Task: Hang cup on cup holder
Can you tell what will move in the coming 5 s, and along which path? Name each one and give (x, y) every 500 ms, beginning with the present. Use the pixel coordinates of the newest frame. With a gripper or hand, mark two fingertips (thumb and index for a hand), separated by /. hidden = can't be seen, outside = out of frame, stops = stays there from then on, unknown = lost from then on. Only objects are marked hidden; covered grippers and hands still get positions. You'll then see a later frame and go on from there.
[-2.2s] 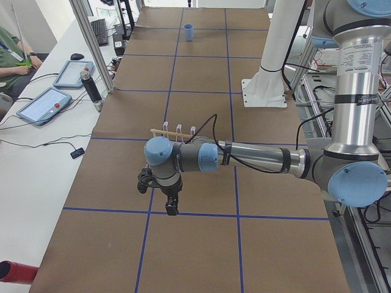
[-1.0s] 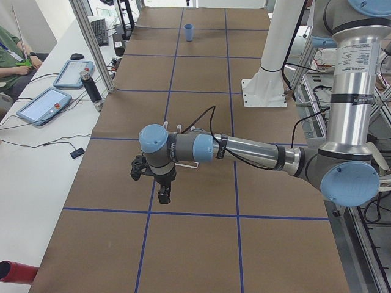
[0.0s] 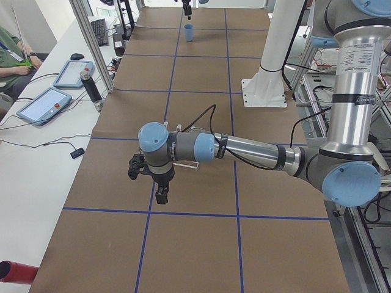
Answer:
light blue cup: (189, 32) (189, 32) (189, 32) (188, 30) (188, 26) (187, 23) (182, 15) (184, 14) (189, 15) (195, 12) (201, 8)
robot's left gripper: (165, 201)/(170, 180) (166, 201)/(170, 180) (164, 202)/(169, 181) (164, 202)/(169, 180) (164, 200)/(168, 179) (155, 184)/(159, 164) (148, 147)/(149, 126) (159, 112)/(157, 92) (167, 79)/(162, 59) (183, 50)/(177, 32) (193, 30)/(185, 12)
robot's right gripper: (189, 22)/(186, 18) (188, 26)/(185, 22) (189, 29)/(186, 26) (189, 30)/(188, 29) (187, 29)/(187, 28) (186, 21)/(186, 21) (182, 14)/(182, 14) (182, 13)/(182, 14) (191, 19)/(191, 20) (196, 19)/(195, 19) (200, 17)/(200, 17)

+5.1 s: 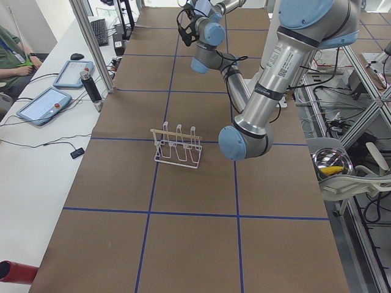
hand on the left: (30, 67)/(33, 70) (31, 65)/(34, 67) (31, 63)/(34, 65) (28, 57)/(31, 61) (20, 49)/(23, 54) (20, 50)/(23, 54) (21, 51)/(24, 56) stops
hand on the right: (37, 65)/(40, 69) (34, 61)/(37, 66) (31, 58)/(35, 64) (30, 56)/(34, 62) (31, 54)/(34, 61) (32, 54)/(34, 61) stops
robot's left gripper: (194, 28)/(186, 10) (199, 23)/(191, 6) (203, 23)/(194, 7) (207, 22)/(199, 6) (208, 21)/(199, 5) (207, 21)/(199, 7) (208, 19)/(201, 7) (208, 19)/(202, 7) (208, 20)/(202, 8) (206, 20)/(200, 7) (194, 34)/(190, 20)
robot's right gripper: (201, 17)/(200, 17) (203, 13)/(203, 14) (203, 13)/(203, 13) (203, 14)/(203, 15) (203, 15)/(203, 16) (205, 16)/(204, 17) (205, 16)/(205, 17) (205, 14)/(204, 19) (205, 7)/(202, 22) (198, 5)/(194, 19) (181, 4)/(177, 12)

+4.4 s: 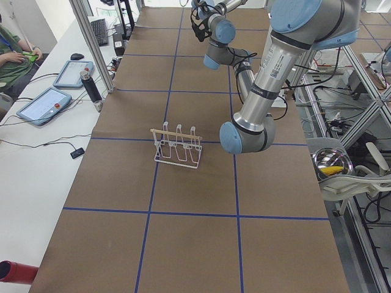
light blue cup: hidden hidden hidden hidden (167, 65) (162, 84) (159, 97) (159, 106) (159, 112) (159, 118) (161, 123)
robot's left gripper: (207, 19)/(201, 7) (197, 31)/(193, 17) (184, 42)/(181, 27) (172, 54)/(171, 40) (168, 69)/(168, 56) (161, 86)/(163, 74) (152, 100)/(154, 90) (156, 106)/(158, 97) (157, 111)/(159, 102) (155, 118)/(157, 110) (158, 124)/(160, 114)
robot's right gripper: (200, 6)/(197, 20) (184, 4)/(181, 14) (171, 3)/(169, 6) (167, 5)/(166, 5) (167, 11)/(168, 8) (173, 14)/(173, 8) (176, 12)/(175, 5) stops

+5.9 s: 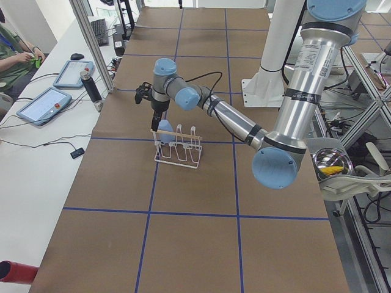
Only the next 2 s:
robot's left gripper: (154, 131)/(159, 118) (147, 159)/(154, 142) (160, 198)/(163, 177) (163, 212)/(164, 190) (160, 217)/(162, 195)
robot's right gripper: (181, 11)/(182, 5) (185, 10)/(185, 4) (187, 8)/(188, 2) (190, 6)/(192, 1) (190, 4)/outside

